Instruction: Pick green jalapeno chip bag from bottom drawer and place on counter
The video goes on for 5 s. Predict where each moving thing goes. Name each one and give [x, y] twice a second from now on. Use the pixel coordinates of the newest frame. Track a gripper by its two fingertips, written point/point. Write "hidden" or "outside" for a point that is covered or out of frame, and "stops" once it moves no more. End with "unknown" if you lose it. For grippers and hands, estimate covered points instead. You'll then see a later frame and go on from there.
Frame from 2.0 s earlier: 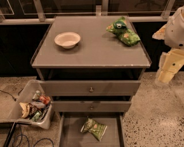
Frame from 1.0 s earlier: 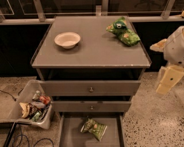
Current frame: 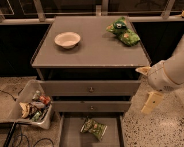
white robot gripper with yellow fingers: [143, 113]/[136, 70] [133, 117]/[128, 77] [122, 122]/[121, 85] [115, 124]/[116, 91] [113, 125]/[115, 93] [109, 128]/[111, 97] [102, 133]/[106, 104] [99, 137]/[104, 110] [98, 138]/[103, 112] [97, 137]/[103, 112] [97, 136]/[103, 112]

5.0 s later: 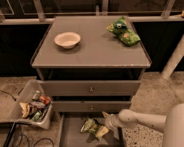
green jalapeno chip bag: [94, 128] [94, 128] [94, 128] [94, 128] [94, 129] [93, 130] [93, 130] [93, 130] [93, 130] [94, 131] [97, 131]
white robot gripper with yellow fingers: [97, 136]/[103, 112] [95, 139]/[101, 115] [92, 142]/[98, 117] [89, 142]/[96, 119] [88, 139]/[94, 121] [89, 135]/[92, 123] [89, 131]/[91, 127] [89, 131]/[91, 127] [89, 131]/[91, 127] [92, 130]/[93, 128] [95, 130]/[96, 128]

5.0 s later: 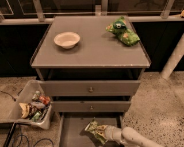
green jalapeno chip bag: [97, 131] [100, 129] [102, 123] [104, 116] [104, 115] [104, 114] [102, 113] [103, 99] [106, 82] [111, 68] [114, 59]
white robot gripper with yellow fingers: [95, 130]/[96, 128] [98, 128]/[99, 125] [100, 122]/[101, 119] [103, 115]/[103, 113] [103, 115]/[103, 112] [102, 114]/[103, 111] [100, 115]/[101, 111] [101, 102]/[102, 98] [105, 85]/[106, 81] [109, 70]/[110, 65] [112, 60]/[113, 56]

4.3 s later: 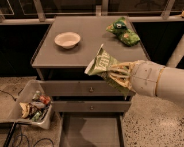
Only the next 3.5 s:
green jalapeno chip bag: [110, 71] [113, 62] [116, 54] [116, 48] [109, 47] [103, 46] [100, 46] [100, 46]
white robot gripper with yellow fingers: [108, 73]/[109, 68] [111, 64]/[112, 59] [114, 54]/[115, 50] [113, 48]/[114, 44] [106, 47]/[107, 43] [99, 46]/[99, 43] [96, 47]/[97, 43] [96, 47]/[97, 43]

